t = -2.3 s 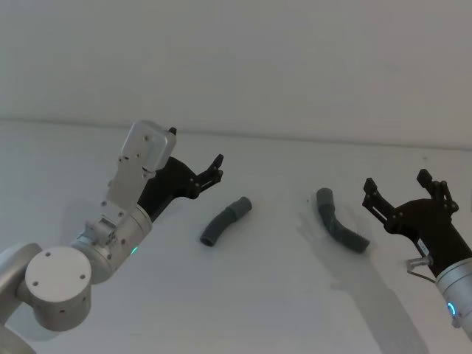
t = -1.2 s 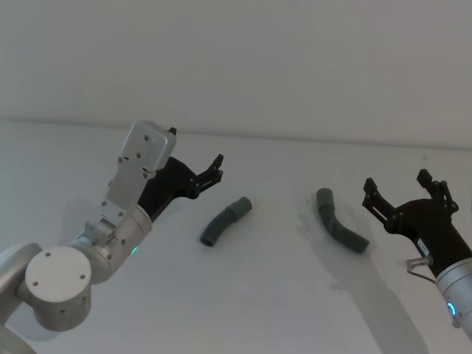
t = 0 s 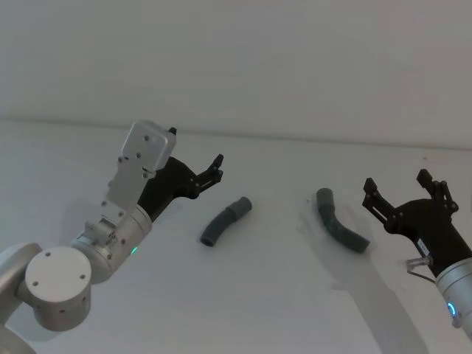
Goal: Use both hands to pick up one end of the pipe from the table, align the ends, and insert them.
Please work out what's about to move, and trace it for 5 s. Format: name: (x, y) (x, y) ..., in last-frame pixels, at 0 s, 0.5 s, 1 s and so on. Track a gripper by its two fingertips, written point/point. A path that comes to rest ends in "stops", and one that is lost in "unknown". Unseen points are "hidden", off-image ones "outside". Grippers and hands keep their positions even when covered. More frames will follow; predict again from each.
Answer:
left gripper: (173, 130)/(221, 156) (180, 129)/(225, 155) (194, 130)/(236, 155) (203, 148)/(243, 169) (205, 167)/(245, 188) (205, 180)/(243, 200) (204, 192)/(242, 212) (204, 195)/(241, 218) (204, 198)/(240, 223) stops
right gripper: (369, 180)/(423, 172) (368, 181)/(421, 172) (364, 184)/(417, 173) (344, 195)/(395, 182) (330, 205)/(378, 191) (323, 211)/(371, 199) (317, 218)/(364, 206) (310, 220)/(355, 208) (302, 223)/(346, 210) (305, 221)/(339, 212) (311, 220)/(331, 214)

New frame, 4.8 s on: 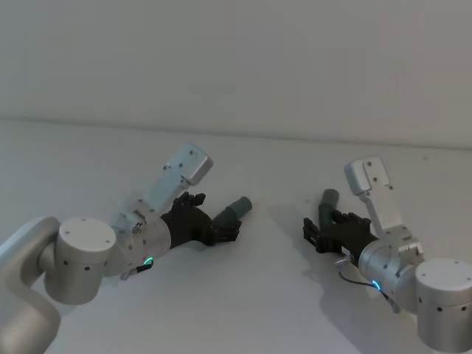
gray corrugated pipe with white connector: (228, 218) (228, 218) (228, 218) (228, 218) (224, 212) (224, 211) (226, 200) (228, 189) (232, 176) (242, 156) (245, 151)
gray corrugated pipe with socket: (333, 224) (327, 223) (324, 222) (323, 222) (323, 222) (323, 222) (326, 213) (328, 204) (332, 193) (341, 176) (348, 173)
left gripper: (204, 197)/(240, 222) (204, 197)/(240, 222) (204, 197)/(240, 222) (207, 198)/(237, 220) (215, 204)/(226, 215) (215, 204)/(226, 215) (217, 192)/(228, 204) (220, 181)/(229, 193) (223, 167)/(233, 181) (235, 144)/(241, 161) (237, 138)/(240, 160)
right gripper: (307, 220)/(334, 213) (317, 221)/(326, 215) (317, 221)/(324, 215) (317, 221)/(324, 215) (317, 221)/(324, 215) (317, 221)/(324, 215) (321, 212)/(328, 206) (324, 203)/(332, 196) (330, 192)/(337, 186) (343, 177)/(350, 170) (351, 178)/(357, 169)

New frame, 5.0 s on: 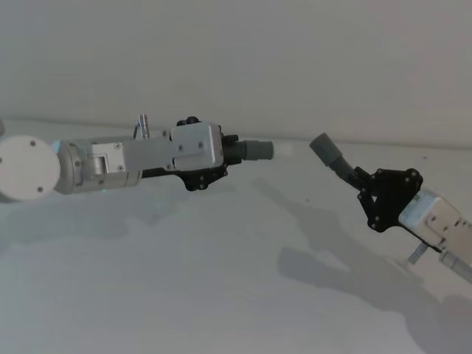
gray corrugated pipe with socket: (348, 173) (345, 180) (341, 186) (339, 185) (338, 179) (337, 172) stops
right gripper: (351, 178)/(357, 169) (348, 185)/(354, 175) (345, 192)/(350, 181) (343, 191)/(348, 180) (342, 184)/(348, 173) (341, 178)/(347, 166) stops

